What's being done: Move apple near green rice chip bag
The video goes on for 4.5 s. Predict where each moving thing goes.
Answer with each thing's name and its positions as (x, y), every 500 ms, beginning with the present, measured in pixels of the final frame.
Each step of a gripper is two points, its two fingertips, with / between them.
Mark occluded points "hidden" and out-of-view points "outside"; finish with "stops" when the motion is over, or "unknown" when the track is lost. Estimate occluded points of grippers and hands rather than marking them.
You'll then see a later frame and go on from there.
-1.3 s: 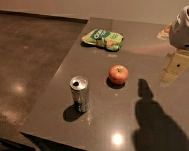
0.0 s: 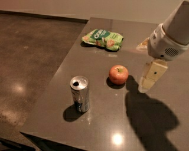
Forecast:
red apple: (118, 75) (118, 75) (118, 75) (118, 75) (119, 73) (118, 64) (118, 58) (118, 53) (120, 51) (122, 51)
robot gripper: (142, 91)/(138, 48) (129, 91)/(127, 52) (121, 92)/(119, 55) (118, 90)/(116, 60) (115, 84)/(114, 64) (115, 73)/(114, 55) (114, 66)/(114, 50) (114, 60)/(114, 46) (115, 57)/(115, 44) (116, 59)/(116, 42)

